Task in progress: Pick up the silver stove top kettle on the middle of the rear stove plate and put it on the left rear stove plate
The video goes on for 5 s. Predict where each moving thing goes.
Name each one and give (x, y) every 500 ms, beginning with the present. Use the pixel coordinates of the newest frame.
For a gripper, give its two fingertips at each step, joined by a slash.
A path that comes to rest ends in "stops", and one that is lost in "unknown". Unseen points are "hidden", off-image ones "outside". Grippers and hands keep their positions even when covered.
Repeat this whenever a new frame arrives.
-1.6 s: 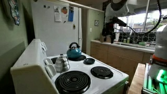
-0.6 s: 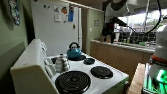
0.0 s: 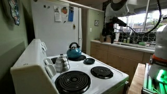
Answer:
gripper: (112, 44)/(105, 42) (112, 44)/(105, 42) (100, 42)/(93, 38) (84, 43)/(77, 38) (77, 46)/(70, 40) (76, 46)/(69, 40) (73, 48)/(67, 43) (71, 53)/(65, 47) (70, 53)/(64, 47) (69, 54)/(63, 48) (67, 56)/(61, 50)

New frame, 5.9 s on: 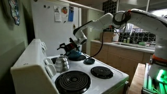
silver gooseneck kettle: (62, 63) (61, 64) (61, 64) (61, 64) (61, 63) (62, 63) (63, 63) (62, 63) (62, 64) (63, 67) (69, 68)
gripper: (62, 57)/(57, 50) (60, 56)/(56, 51) (59, 57)/(56, 53) (59, 59)/(56, 55) (57, 58)/(56, 56) (57, 57)/(56, 55) (56, 57)/(55, 55) (55, 57)/(55, 55) (53, 59)/(52, 58) (54, 61)/(53, 59) (61, 60)/(60, 59)

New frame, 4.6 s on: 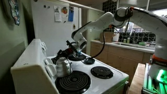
silver gooseneck kettle: (63, 68) (70, 68) (77, 66) (78, 63) (75, 64) (75, 66) (74, 67) (73, 69) (73, 72) (74, 73) (73, 74)
gripper: (55, 61)/(55, 59) (62, 60)/(61, 59) (68, 56)/(68, 55) (70, 53)/(69, 52) (66, 56)/(65, 55) (66, 57)/(65, 56) (65, 59)/(64, 57) (63, 61)/(62, 60) (63, 64)/(62, 63) (63, 65)/(61, 64) (63, 65)/(58, 60)

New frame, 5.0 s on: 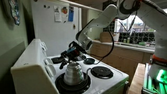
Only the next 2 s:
gripper: (63, 65)/(58, 60) (66, 68)/(59, 61) (71, 65)/(64, 60) (81, 56)/(75, 52) (91, 51)/(84, 48)

